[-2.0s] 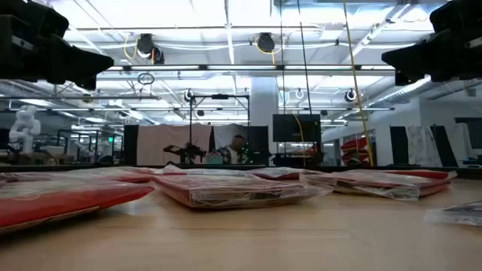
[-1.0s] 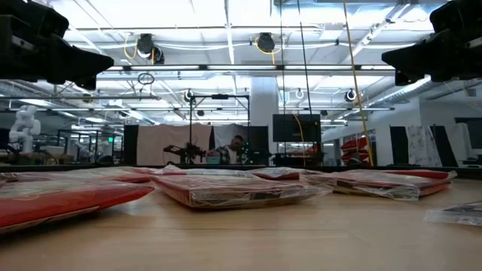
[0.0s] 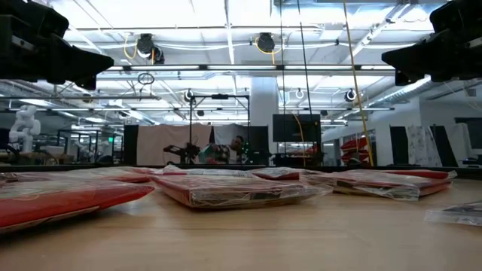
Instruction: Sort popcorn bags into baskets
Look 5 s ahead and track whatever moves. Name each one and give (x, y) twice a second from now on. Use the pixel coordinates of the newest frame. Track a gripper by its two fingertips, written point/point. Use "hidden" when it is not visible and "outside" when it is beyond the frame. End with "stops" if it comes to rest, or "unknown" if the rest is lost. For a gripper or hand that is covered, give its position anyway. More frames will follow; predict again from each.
robot's left gripper: (113, 63)/(111, 62) (113, 63)/(111, 62) (113, 63)/(111, 62) (113, 63)/(111, 62) (113, 64)/(111, 62) (113, 63)/(111, 62) (113, 63)/(111, 62) (118, 29)/(116, 27) (133, 4)/(132, 0) (172, 81)/(171, 81) (188, 138)/(184, 144)
robot's right gripper: (386, 67)/(386, 67) (386, 67)/(386, 67) (386, 67)/(386, 67) (386, 67)/(386, 67) (386, 67)/(386, 67) (386, 67)/(386, 67) (386, 66)/(386, 66) (386, 66)/(386, 66) (383, 74)/(383, 74) (375, 90)/(375, 90) (375, 108)/(375, 108)

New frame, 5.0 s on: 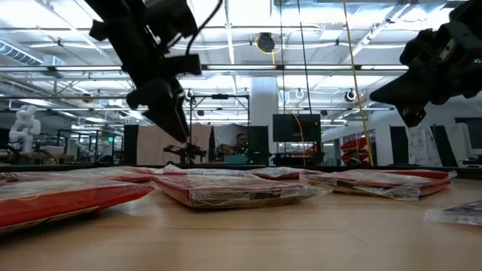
red popcorn bag: (210, 175) (210, 175) (211, 174) (219, 140) (227, 107) (236, 76) (242, 47) (245, 20) (250, 21) (254, 54) (258, 96)
robot's left gripper: (188, 138)/(184, 144) (189, 171)/(185, 179) (187, 178)/(187, 179) (199, 119)/(199, 119) (204, 91)/(204, 91) (214, 59)/(214, 59) (217, 2)/(217, 2) outside (218, 0)/outside (216, 0)/outside (239, 33)/(243, 21)
robot's right gripper: (375, 108)/(375, 108) (367, 109)/(367, 109) (362, 107)/(362, 107) (332, 105)/(332, 106) (288, 106)/(294, 106) (277, 109)/(281, 111) (268, 84)/(271, 92) (267, 3)/(263, 22) (265, 13)/(265, 14) (265, 84)/(265, 85) (265, 110)/(266, 111)

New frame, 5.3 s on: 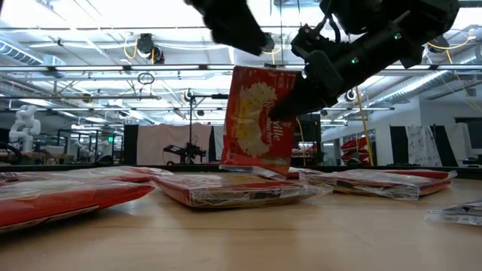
red popcorn bag: (260, 122) (260, 122) (228, 89) hidden hidden hidden hidden hidden hidden hidden hidden
robot's left gripper: (263, 55)/(266, 46) (259, 90)/(260, 87) (227, 71)/(227, 70) outside outside outside outside outside outside outside outside
robot's right gripper: (268, 115)/(268, 115) (269, 116)/(269, 116) (269, 105)/(271, 106) (276, 94)/(277, 97) (289, 80)/(288, 88) (304, 66)/(304, 77) (305, 65)/(305, 76) (303, 85)/(304, 94) (303, 82)/(303, 92) (302, 82)/(304, 92) (299, 90)/(302, 95)

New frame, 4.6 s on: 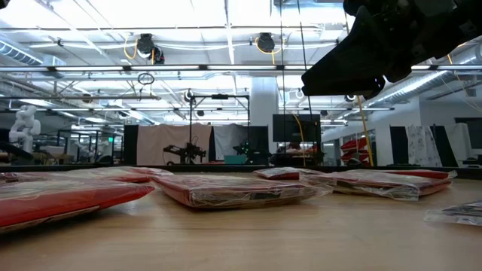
red popcorn bag: (288, 174) (288, 174) (288, 174) (288, 174) (288, 174) (288, 174) (288, 174) (290, 174) (278, 166) (266, 144) (256, 118)
robot's left gripper: outside outside (59, 74)/(52, 73) (31, 108)/(26, 110) outside outside (72, 43)/(71, 42) (147, 31)/(147, 30) (184, 83)/(185, 83) (237, 106)/(243, 115) (259, 125)/(265, 130)
robot's right gripper: (302, 81)/(303, 92) (295, 94)/(299, 98) (298, 129)/(300, 124) (307, 139)/(308, 133) (320, 162)/(320, 154) (306, 155)/(307, 147) (300, 162)/(301, 152) (296, 182)/(298, 173) (278, 165)/(278, 165) (277, 106)/(277, 106) (279, 95)/(279, 95)

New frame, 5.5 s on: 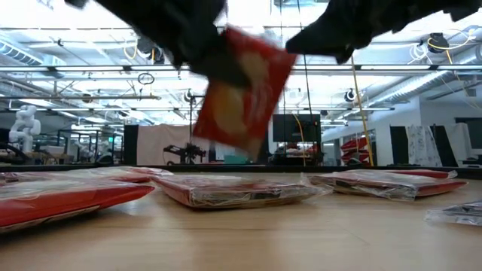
red popcorn bag: (245, 93) (221, 37) (210, 3) (219, 2) (225, 5) (223, 27) (221, 47) (220, 59) (219, 71) (180, 54) (132, 28)
robot's left gripper: (243, 80)/(244, 80) outside outside outside outside outside outside (210, 23)/(201, 5) (198, 15)/outside (214, 41)/(204, 27) (189, 32)/(187, 30)
robot's right gripper: (286, 43)/(287, 47) (289, 24)/(289, 35) outside/(260, 18) (230, 3)/(231, 10) (230, 23)/(231, 24) (234, 73)/(234, 73) (237, 91)/(237, 91) (240, 107)/(240, 107) (240, 106)/(240, 106) (239, 106)/(239, 107) (237, 87)/(239, 91)

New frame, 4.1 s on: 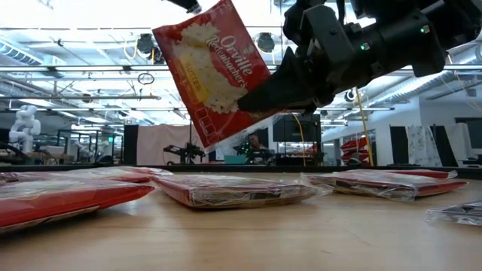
red popcorn bag: (219, 74) (170, 48) (122, 23) (83, 3) hidden hidden hidden hidden hidden hidden hidden
robot's left gripper: (200, 17)/(192, 1) (215, 39)/(207, 28) (173, 21)/(170, 17) outside outside outside outside outside outside outside (24, 58)/(16, 55)
robot's right gripper: (239, 106)/(239, 107) (239, 106)/(239, 107) (240, 78)/(243, 85) (259, 83)/(261, 90) (265, 89)/(266, 96) (268, 86)/(268, 93) (268, 86)/(268, 93) (268, 86)/(268, 93) (268, 86)/(268, 93) (267, 83)/(267, 91) (298, 81)/(300, 85)

